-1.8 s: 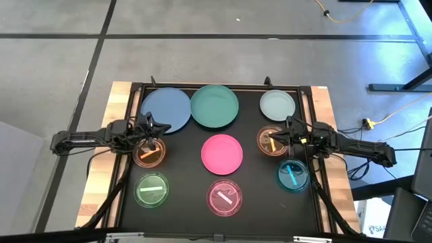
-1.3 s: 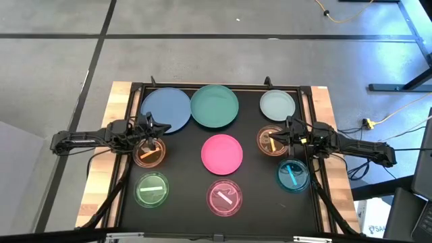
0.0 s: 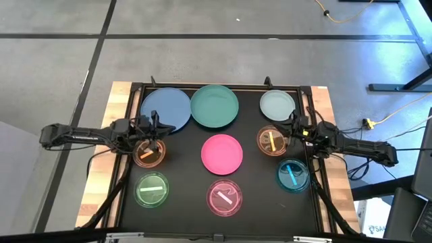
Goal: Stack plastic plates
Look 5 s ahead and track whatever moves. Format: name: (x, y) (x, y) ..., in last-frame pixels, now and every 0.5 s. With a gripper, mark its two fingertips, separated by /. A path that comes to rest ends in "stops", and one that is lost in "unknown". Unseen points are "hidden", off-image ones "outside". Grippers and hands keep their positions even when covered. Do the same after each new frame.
large blue plate: (166, 110) (166, 110) (166, 110) (166, 110) (166, 110) (166, 110) (165, 110) (159, 112) (162, 114) (171, 118) (173, 119)
large teal plate: (215, 106) (215, 106) (215, 106) (215, 106) (215, 106) (215, 106) (212, 103) (194, 97) (162, 111) (172, 114) (174, 115)
left gripper: (176, 127)/(175, 128) (179, 124)/(178, 126) (185, 125)/(184, 133) (195, 125)/(196, 133) (193, 119)/(192, 129) (202, 119)/(204, 129) (203, 117)/(205, 122) (196, 112)/(197, 115) (173, 125)/(175, 127) (187, 130)/(189, 133) (205, 144)/(206, 152)
right gripper: (271, 122)/(271, 124) (261, 126)/(263, 130) (245, 126)/(246, 132) (241, 125)/(242, 135) (242, 126)/(242, 136) (242, 126)/(242, 136) (242, 125)/(242, 135) (242, 124)/(241, 133) (242, 124)/(241, 134) (242, 127)/(241, 137) (241, 133)/(242, 141)

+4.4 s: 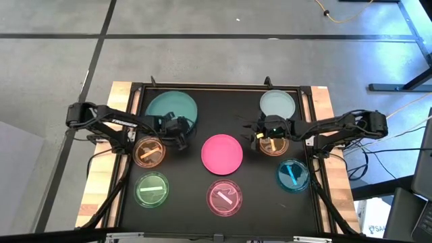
opaque bright pink plate: (222, 155) (222, 155) (222, 155) (221, 155) (221, 155) (221, 155) (222, 155) (211, 142) (185, 117) (172, 116) (173, 118)
left gripper: (183, 127)/(185, 130) (205, 140)/(206, 148) (206, 159)/(207, 167) (199, 162)/(200, 170) (194, 163)/(195, 171) (201, 161)/(202, 169) (208, 163)/(209, 168) (201, 155)/(203, 157) (183, 132)/(185, 134) (178, 128)/(179, 132) (188, 131)/(187, 139)
right gripper: (242, 126)/(241, 136) (241, 132)/(242, 141) (241, 134)/(242, 143) (236, 138)/(238, 147) (235, 140)/(238, 147) (235, 142)/(238, 147) (234, 147)/(237, 152) (239, 146)/(239, 155) (242, 144)/(240, 155) (243, 143)/(241, 154) (245, 138)/(243, 148)

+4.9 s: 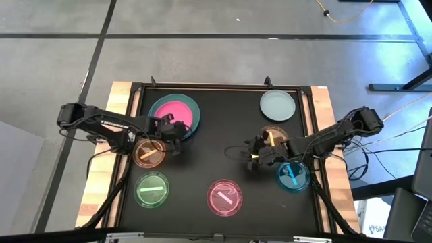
small pale blue plate: (277, 105) (277, 105) (277, 105) (256, 106) (234, 107) (211, 109) (187, 111) (175, 115) stops
left gripper: (185, 127)/(184, 135) (198, 148)/(198, 155) (196, 153)/(196, 160) (192, 149)/(192, 157) (187, 145)/(187, 153) (181, 141)/(181, 149) (174, 137)/(175, 145) (173, 132)/(174, 140) (184, 145)/(185, 153) (203, 168)/(202, 175) (214, 182)/(212, 189)
right gripper: (243, 142)/(241, 153) (254, 122)/(251, 131) (263, 113)/(261, 121) (249, 115)/(248, 121) (235, 117)/(234, 120) (214, 120)/(213, 122) (192, 122)/(191, 125) (180, 120)/(178, 128) (215, 135)/(213, 146) (240, 161)/(241, 173) (253, 181)/(255, 193)

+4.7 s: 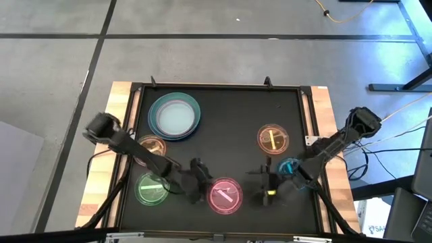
translucent pink plate: (225, 196) (225, 196) (225, 196) (219, 180) (214, 164) (205, 145) (182, 115) (176, 114) (176, 117) stops
left gripper: (212, 178)/(210, 186) (216, 185)/(213, 191) (220, 191)/(216, 196) (214, 174)/(211, 178) (208, 156)/(205, 159) (199, 138)/(197, 140) (177, 114)/(175, 116) (171, 113)/(169, 116) (173, 116)/(167, 120) (191, 128)/(188, 134) (207, 152)/(207, 159)
right gripper: (248, 173)/(251, 185) (256, 187)/(257, 198) (265, 200)/(263, 211) (264, 198)/(262, 208) (263, 195)/(261, 204) (261, 188)/(259, 197) (260, 167)/(257, 177) (261, 157)/(257, 168) (261, 152)/(257, 163) (263, 150)/(259, 160) (269, 149)/(264, 156)

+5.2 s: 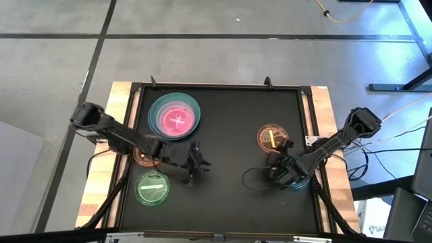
translucent orange plate: (273, 139) (273, 138) (273, 138) (264, 143) (251, 155) (245, 159) (244, 160) (239, 154) (227, 142) (204, 126) (180, 120)
left gripper: (211, 164)/(211, 171) (212, 168)/(211, 174) (213, 171)/(212, 178) (213, 172)/(212, 179) (214, 168)/(214, 176) (225, 166)/(224, 175) (235, 165)/(234, 172) (233, 160)/(234, 163) (223, 150)/(224, 152) (201, 136)/(202, 138) (180, 130)/(181, 132)
right gripper: (272, 148)/(267, 155) (272, 148)/(268, 152) (273, 148)/(270, 150) (266, 153)/(264, 155) (253, 166)/(252, 168) (249, 170)/(247, 172) (248, 168)/(246, 173) (246, 171)/(246, 181) stops

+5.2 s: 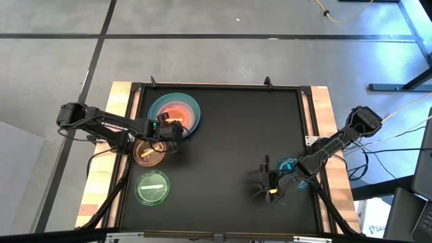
translucent orange plate: (149, 151) (149, 151) (149, 151) (149, 149) (151, 151) (153, 153) (154, 152) (155, 153) (160, 151) (173, 132) (174, 116)
left gripper: (175, 129)/(177, 131) (178, 130)/(178, 138) (160, 146)/(164, 152) (154, 151)/(159, 157) (153, 155)/(157, 160) (155, 158)/(158, 162) (155, 159)/(158, 162) (157, 161)/(159, 163) (161, 159)/(163, 161) (172, 143)/(174, 144) (176, 126)/(179, 128)

